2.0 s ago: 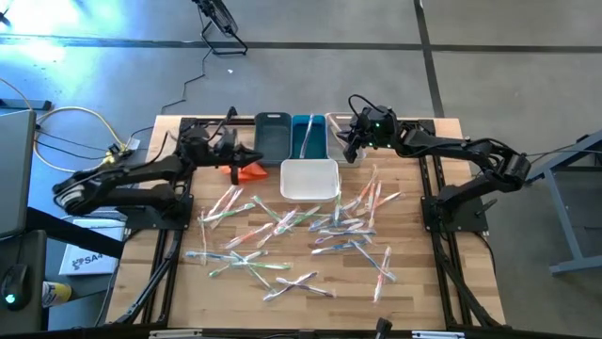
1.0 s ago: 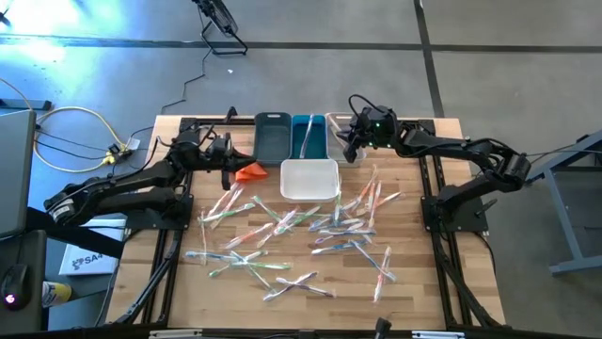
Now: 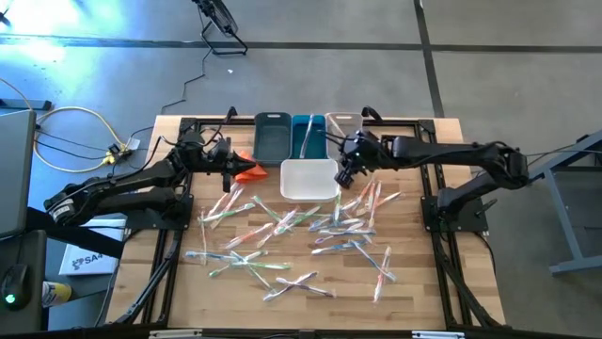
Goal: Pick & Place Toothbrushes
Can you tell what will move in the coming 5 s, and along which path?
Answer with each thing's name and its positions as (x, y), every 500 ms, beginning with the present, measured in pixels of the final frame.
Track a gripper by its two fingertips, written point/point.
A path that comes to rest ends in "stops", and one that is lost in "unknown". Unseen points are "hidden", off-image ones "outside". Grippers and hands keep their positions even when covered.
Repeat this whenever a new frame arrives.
robot's left gripper: (256, 165)/(256, 165) (256, 165)/(256, 165) (256, 161)/(256, 161) (253, 147)/(253, 147) stops
robot's right gripper: (340, 163)/(340, 163) (351, 196)/(351, 196) (358, 211)/(358, 211) (366, 231)/(366, 231) (369, 240)/(372, 237) (368, 248)/(375, 241) (368, 257)/(374, 249) (368, 261)/(374, 253) (368, 262)/(373, 255) (371, 259)/(371, 258) (373, 261)/(373, 260)

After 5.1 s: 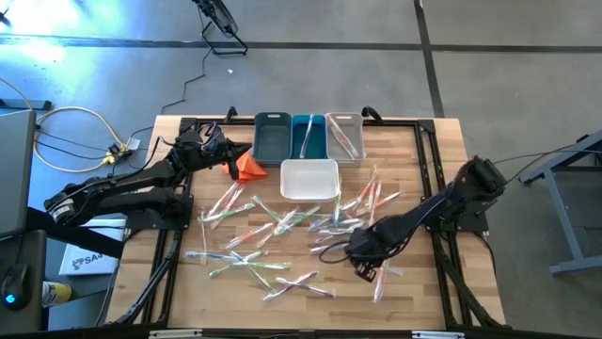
blue wrapped toothbrush: (374, 260) (369, 227) (361, 191) (354, 158) (347, 148) (329, 154) (314, 158) (307, 157) (310, 162) (313, 168) (315, 174)
robot's right gripper: (373, 259)/(374, 258) (370, 225)/(370, 224) (362, 190)/(362, 190) (344, 159)/(344, 159) (335, 144)/(335, 144) (321, 152)/(322, 152) (307, 155)/(307, 154) (298, 153)/(298, 153) (304, 160)/(304, 160) (310, 170)/(310, 169) (309, 180)/(309, 180)

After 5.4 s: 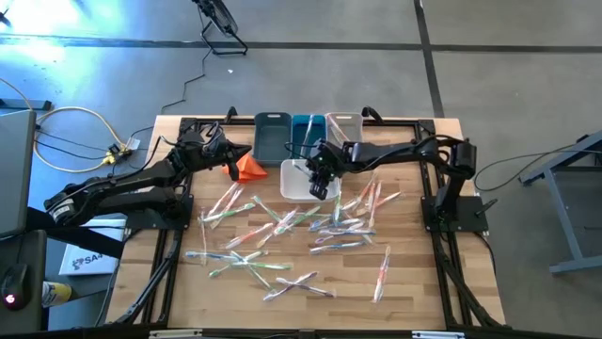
robot's right gripper: (310, 181)/(312, 176) (310, 183)/(312, 175) (313, 167)/(315, 160) (321, 170)/(323, 166) (340, 177)/(340, 177) (344, 166)/(344, 166) (345, 152)/(345, 152) (351, 137)/(351, 137) stops

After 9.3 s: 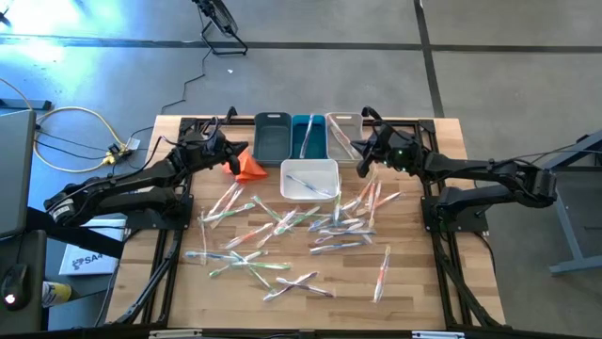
robot's left gripper: (249, 143)/(249, 143) (252, 150)/(252, 150) (246, 169)/(246, 169) (245, 188)/(245, 188) (246, 197)/(246, 198) (246, 200)/(248, 204) (249, 200)/(251, 204) (248, 203)/(250, 208) (249, 207)/(250, 208) (247, 210)/(247, 210) (251, 199)/(251, 199)
robot's right gripper: (351, 143)/(351, 142) (352, 128)/(352, 128) (351, 133)/(351, 133) (352, 134)/(352, 134) stops

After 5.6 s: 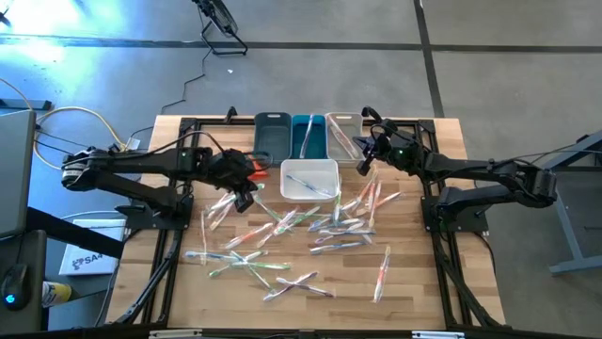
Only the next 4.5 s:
green wrapped toothbrush: (235, 198) (243, 169) (250, 141) (265, 126) (272, 121) (271, 125) (271, 130) (272, 134) (274, 140) (274, 140)
robot's left gripper: (257, 187)/(257, 187) (262, 160)/(262, 160) (265, 122)/(265, 122) (276, 107)/(276, 107) (282, 103)/(282, 103) (284, 111)/(284, 111) (281, 114)/(281, 114) stops

